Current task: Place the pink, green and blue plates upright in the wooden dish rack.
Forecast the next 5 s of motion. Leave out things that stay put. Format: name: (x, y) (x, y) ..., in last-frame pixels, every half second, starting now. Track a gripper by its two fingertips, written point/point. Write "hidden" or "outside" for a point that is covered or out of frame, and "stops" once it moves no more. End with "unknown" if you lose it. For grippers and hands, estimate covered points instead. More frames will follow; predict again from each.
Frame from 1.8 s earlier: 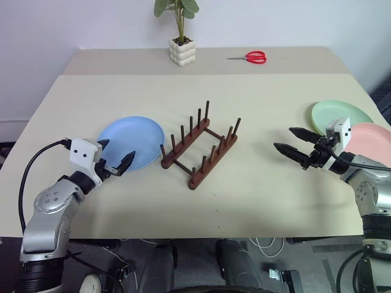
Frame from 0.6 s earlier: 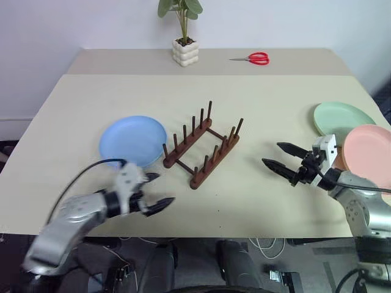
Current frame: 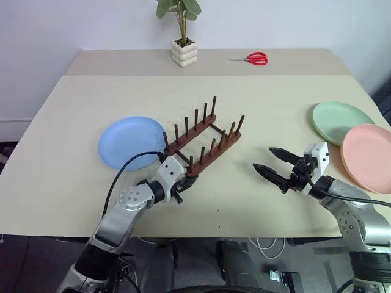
wooden dish rack: (203, 140) (220, 138) (245, 140) (245, 140) (245, 140) (244, 128) (243, 125) stops
pink plate: (374, 159) (374, 159) (374, 159) (374, 159) (374, 159) (374, 159) (374, 159) (374, 159) (373, 159) (372, 158) (360, 140)
left gripper: (185, 166)/(199, 176) (197, 164)/(206, 172) (214, 157)/(219, 168) (205, 145)/(212, 166) (213, 170)/(215, 173) (211, 148)/(213, 150) (211, 145)/(213, 146) (228, 164)/(229, 166) (237, 175)/(239, 178) stops
right gripper: (269, 148)/(253, 164) (277, 156)/(260, 173) (284, 165)/(266, 179) (286, 164)/(269, 177) (269, 168)/(268, 170) (269, 150)/(267, 152) (269, 146)/(267, 148) (325, 153)/(305, 159) (352, 161)/(331, 168) (345, 167)/(339, 170) (340, 151)/(335, 153)

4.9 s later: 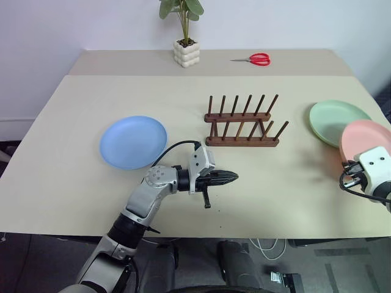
pink plate: (370, 150) (318, 103) (278, 68) (284, 78) (288, 84) (285, 91) (281, 98) (280, 101) stops
green plate: (341, 125) (342, 126) (342, 126) (342, 126) (342, 126) (340, 125) (338, 123) (342, 103) (353, 56) (364, 9) (277, 27)
left gripper: (238, 175)/(239, 177) (234, 171)/(234, 174) (230, 168)/(231, 171) (227, 166)/(229, 168) (226, 163)/(227, 165) (227, 163)/(228, 166) (229, 163)/(229, 166) (229, 163)/(230, 166) (228, 163)/(229, 165) (228, 162)/(229, 164) (219, 157)/(220, 159)
right gripper: (347, 161)/(342, 163) (312, 112)/(307, 114) (284, 75)/(281, 77) (292, 78)/(289, 79) (301, 79)/(298, 80) (316, 99)/(304, 105) (331, 119)/(310, 130) (335, 111)/(314, 124) (334, 70)/(321, 78) (334, 29)/(329, 32) (271, 46)/(267, 48)

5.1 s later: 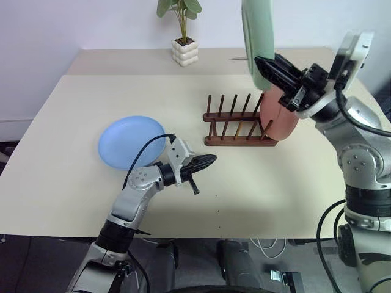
green plate: (258, 34) (252, 78) (257, 83) (252, 96) (250, 101) stops
blue plate: (130, 143) (130, 143) (130, 143) (130, 143) (130, 143) (130, 143) (130, 143) (130, 142) (133, 136) (164, 69) (187, 67)
left gripper: (216, 156)/(218, 158) (213, 154)/(214, 157) (213, 153)/(213, 154) (213, 153)/(213, 155) (213, 153)/(214, 155) (198, 138)/(202, 142) (134, 103)/(150, 110) (104, 138)/(108, 143) (102, 134)/(103, 138) (125, 53)/(128, 55) (147, 45)/(150, 46)
right gripper: (258, 56)/(254, 58) (258, 81)/(254, 82) (261, 81)/(258, 82) (258, 84)/(254, 85) (263, 78)/(254, 82) (264, 66)/(247, 81) (228, 76)/(216, 108) (207, 102)/(199, 134) (206, 111)/(200, 140) (197, 94)/(191, 123) (185, 103)/(183, 129)

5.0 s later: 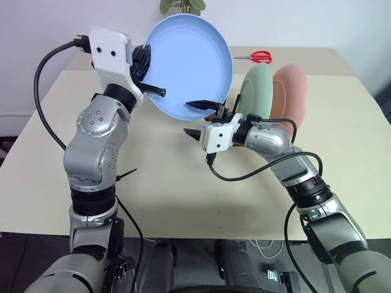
green plate: (254, 102) (254, 102) (252, 102) (250, 101) (250, 101) (252, 101) (260, 102) (264, 103) (265, 103) (265, 103) (258, 102)
blue plate: (187, 67) (187, 70) (192, 46) (206, 47) (216, 70) (218, 85) (219, 96) (220, 101) stops
left gripper: (147, 45)/(150, 46) (117, 29)/(145, 25) (83, 52)/(121, 52) (132, 111)/(158, 125) (175, 138)/(194, 158) (175, 138)/(195, 159) (175, 138)/(195, 158) (179, 138)/(198, 159) (184, 138)/(202, 161) (201, 141)/(217, 166) (206, 143)/(222, 168)
right gripper: (185, 103)/(183, 129) (185, 112)/(185, 123) (187, 86)/(183, 92) (204, 64)/(199, 67) (217, 67)/(214, 68) (220, 72)/(216, 73) (218, 69)/(215, 70) (241, 74)/(238, 76) (279, 86)/(277, 89) (284, 116)/(283, 119) (274, 121)/(273, 123)

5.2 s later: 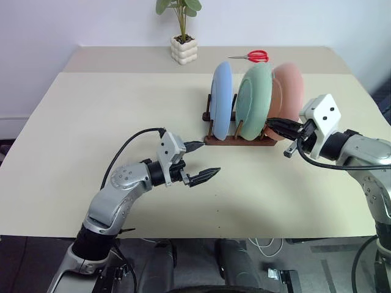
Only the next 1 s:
left gripper: (205, 143)/(221, 168) (205, 143)/(222, 168) (173, 137)/(191, 155)
right gripper: (267, 120)/(266, 122) (309, 71)/(307, 73) (326, 122)/(324, 124)

